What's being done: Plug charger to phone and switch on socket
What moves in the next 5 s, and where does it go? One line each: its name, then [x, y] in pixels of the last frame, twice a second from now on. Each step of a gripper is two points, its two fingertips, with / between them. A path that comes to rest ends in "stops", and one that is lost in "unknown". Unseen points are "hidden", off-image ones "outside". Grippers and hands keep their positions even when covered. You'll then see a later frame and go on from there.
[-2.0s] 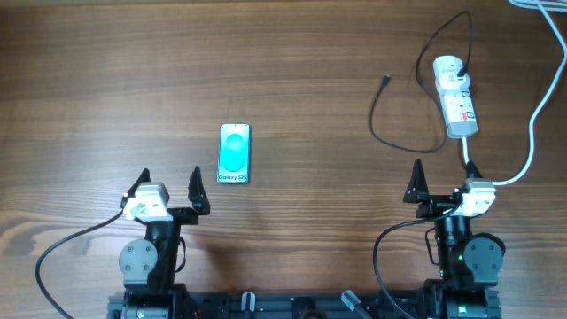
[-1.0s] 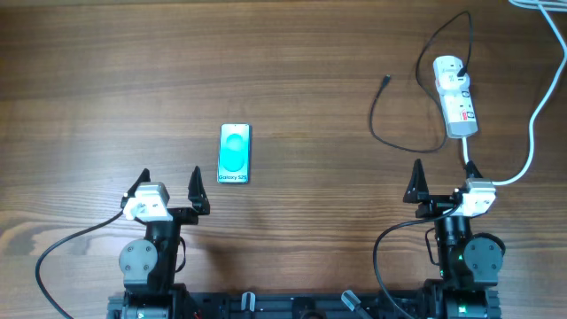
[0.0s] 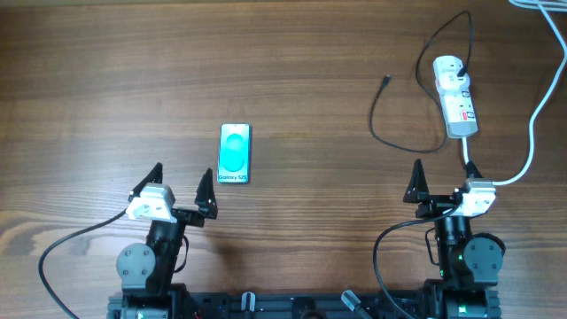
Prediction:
robot's left gripper: [162, 164]/[208, 169] [151, 124]/[200, 125] [197, 130]/[242, 130] [209, 145]/[250, 145] [212, 153]/[251, 153] [213, 157]/[250, 156] [212, 158]/[251, 157] [220, 153]/[258, 155] [218, 149]/[257, 152] stops

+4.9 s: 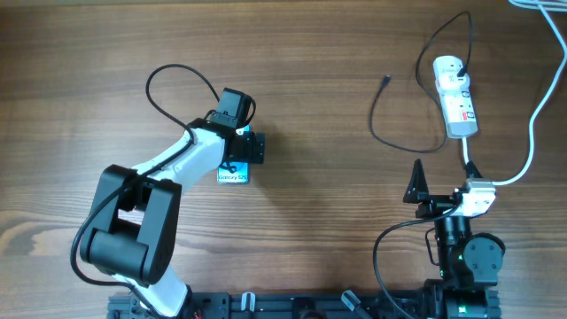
Galaxy S25 phone with turquoise screen: [234, 153] [234, 153] [234, 153] [234, 153] [234, 152] [234, 152] [235, 160] [246, 164] [289, 156] [296, 143] [296, 139]
robot's left gripper: [217, 148]/[256, 152] [210, 144]/[249, 148] [214, 155]/[253, 157] [220, 155]/[251, 157] [220, 154]/[255, 157] [223, 154]/[250, 156] [225, 157]/[248, 159] [238, 161]/[261, 161] [283, 159]/[303, 148] [290, 151]/[305, 128] [289, 147]/[302, 123]

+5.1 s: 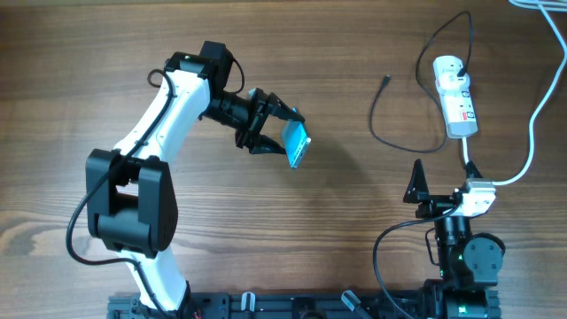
Galaxy S25 phone with turquoise screen: [296, 139] [287, 130] [245, 131] [218, 114] [235, 121] [258, 122] [283, 128] [286, 131] [281, 134] [280, 140] [283, 142]
robot's left gripper: [289, 147]/[302, 123] [278, 137]/[294, 118] [233, 140]/[252, 124] [205, 121]/[224, 102] [232, 131]/[254, 115] [240, 127]/[261, 109] [269, 136]/[293, 120] [270, 137]/[294, 119] [256, 142]/[294, 115] [200, 142]/[236, 108] [256, 153]/[281, 134]
robot's right gripper: [418, 161]/[467, 162] [418, 161]/[467, 162] [414, 160]/[451, 163] [367, 180]/[385, 185] [291, 184]/[311, 168] [269, 157]/[291, 143] [275, 138]/[292, 133] [283, 133]/[288, 133] [280, 138]/[280, 139] [288, 143]/[288, 144] [287, 145]/[286, 146]

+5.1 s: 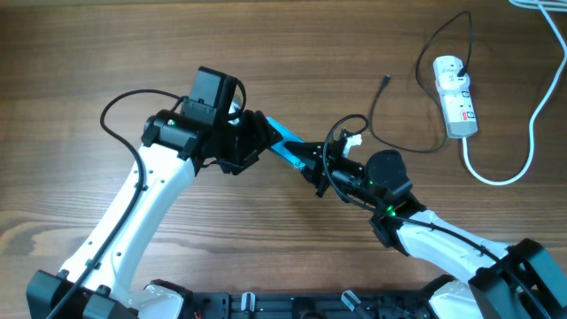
Galaxy S25 phone with turquoise screen: [283, 142] [288, 137] [279, 137] [246, 147] [282, 144] [287, 148] [287, 148] [286, 149] [286, 149] [286, 150] [287, 144]
black charger cable: [422, 92] [422, 92] [422, 92] [422, 92] [422, 92] [422, 92] [421, 102] [420, 111] [417, 113] [416, 112] [411, 114]
robot's left gripper: [258, 156]/[280, 138] [273, 143]/[280, 135] [283, 129]/[283, 129] [227, 138]/[227, 137] [281, 135]/[281, 134] [284, 140]/[284, 140] stops
robot's right gripper: [286, 145]/[286, 146] [288, 145]/[288, 146] [293, 137]/[291, 143] [302, 143]/[322, 162] [379, 101]/[410, 119] [369, 88]/[393, 100] [371, 88]/[371, 89] [370, 143]/[370, 143] [363, 145]/[375, 146] [365, 141]/[366, 141] [356, 138]/[356, 138]

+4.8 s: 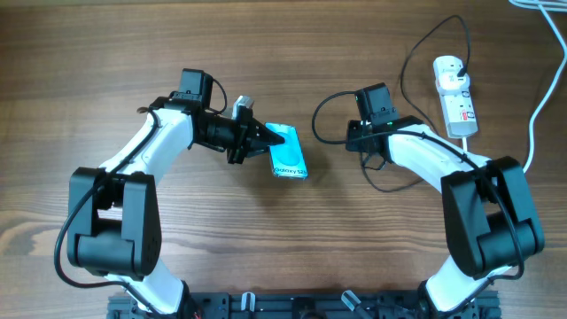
Galaxy S25 phone with turquoise screen: [286, 151] [289, 132] [297, 108] [309, 76] [304, 70] [304, 71] [304, 69] [304, 70] [306, 75] [307, 79] [294, 67]
black charger cable: [415, 112] [403, 120] [393, 121] [389, 112] [391, 105] [389, 104] [388, 103] [388, 103] [387, 105] [386, 106] [384, 101]
robot's left gripper: [283, 143]/[283, 143] [285, 130]/[285, 130] [292, 107]/[292, 107] [306, 68]/[306, 68] [300, 62]/[301, 62] [301, 62]/[301, 62] [300, 62]/[300, 62] [301, 62]/[301, 62] [303, 66]/[303, 66] [304, 71]/[304, 71] [290, 59]/[290, 59]
robot's right gripper: [361, 138]/[362, 138] [343, 157]/[343, 157] [319, 174]/[319, 174] [315, 147]/[315, 147] [323, 133]/[323, 133] [319, 128]/[319, 128] [318, 124]/[318, 124] [318, 124]/[318, 124] [315, 127]/[315, 127] [315, 130]/[314, 129] [315, 126]/[316, 125]

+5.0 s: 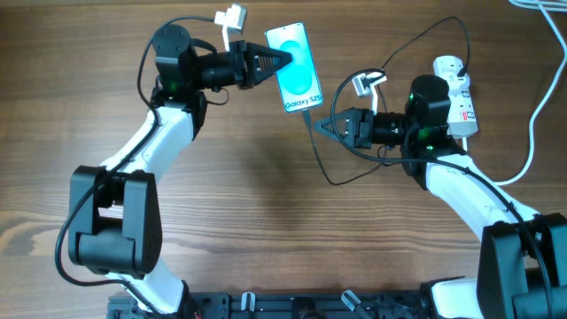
Galaxy S25 phone with turquoise screen: [294, 67] [305, 73] [298, 72] [299, 71] [302, 71] [302, 74] [304, 79] [303, 84] [301, 90] [297, 99] [292, 107]
black charger cable: [384, 101] [386, 105] [384, 103] [384, 102] [384, 103] [384, 104] [384, 108] [384, 110] [384, 113] [381, 117] [377, 122]
robot's left gripper: [290, 59]/[290, 59] [302, 65]/[302, 65] [295, 63]/[295, 63] [295, 63]/[295, 63] [299, 63]/[299, 63] [299, 65]/[299, 65] [303, 72]/[303, 72] [304, 80]/[304, 79] [299, 85]/[299, 85] [283, 87]/[283, 87] [286, 96]/[286, 96]
robot's right gripper: [315, 126]/[316, 125] [310, 125]/[312, 123] [314, 125]/[315, 123] [314, 131]/[314, 130] [308, 135]/[308, 134] [308, 135]/[308, 135] [308, 140]/[308, 140] [309, 145]/[309, 145] [310, 141]/[309, 141] [315, 131]/[314, 129] [316, 125]/[327, 125]

